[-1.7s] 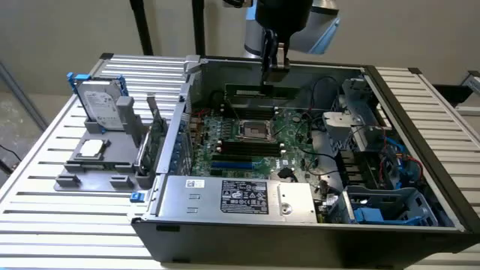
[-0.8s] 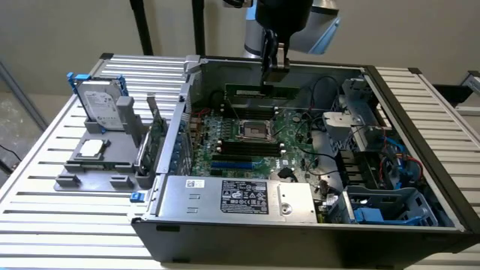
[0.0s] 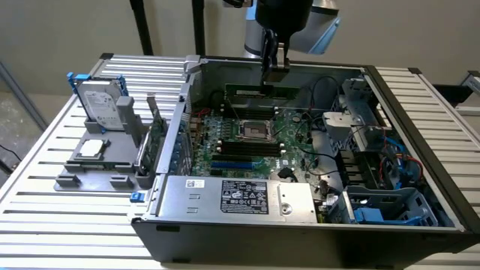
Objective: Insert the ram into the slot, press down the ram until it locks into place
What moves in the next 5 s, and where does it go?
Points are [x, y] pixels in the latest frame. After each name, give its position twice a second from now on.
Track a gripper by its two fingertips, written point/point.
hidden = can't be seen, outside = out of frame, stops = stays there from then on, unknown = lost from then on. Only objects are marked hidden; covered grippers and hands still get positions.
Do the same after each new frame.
green RAM stick: [262, 92] [261, 93] [260, 94] [259, 97] [257, 100] [256, 103] [256, 106] [255, 109] [255, 112] [254, 116] [254, 119]
gripper: [264, 91]/[265, 92] [264, 91]/[265, 92] [264, 92]/[264, 93] [263, 95]/[263, 97] [260, 99]/[260, 100] [259, 102]/[259, 103] [258, 105]/[259, 106] [258, 108]/[258, 109] [258, 112]/[258, 113] [257, 115]/[257, 117] [257, 119]/[257, 120]

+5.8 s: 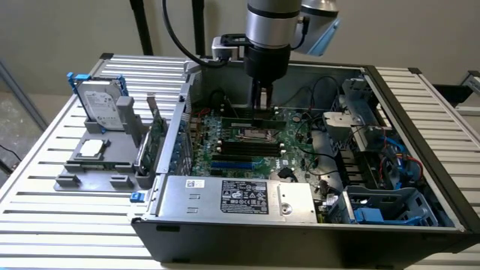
green RAM stick: [253, 124] [253, 128] [253, 131] [253, 134] [252, 137] [252, 140] [251, 143] stops
gripper: [256, 124]/[256, 125] [256, 128]/[256, 129] [256, 131]/[256, 132] [256, 134]/[256, 135] [255, 137]/[255, 138] [255, 141]/[255, 142] [255, 143]/[255, 144] stops

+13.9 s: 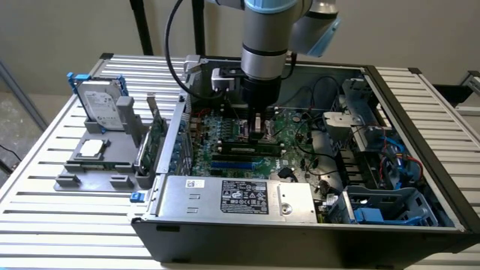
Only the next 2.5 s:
gripper: [252, 145]/[252, 145] [252, 147]/[252, 147] [252, 143]/[252, 143] [254, 136]/[254, 136] [255, 132]/[255, 132] [255, 132]/[255, 132]

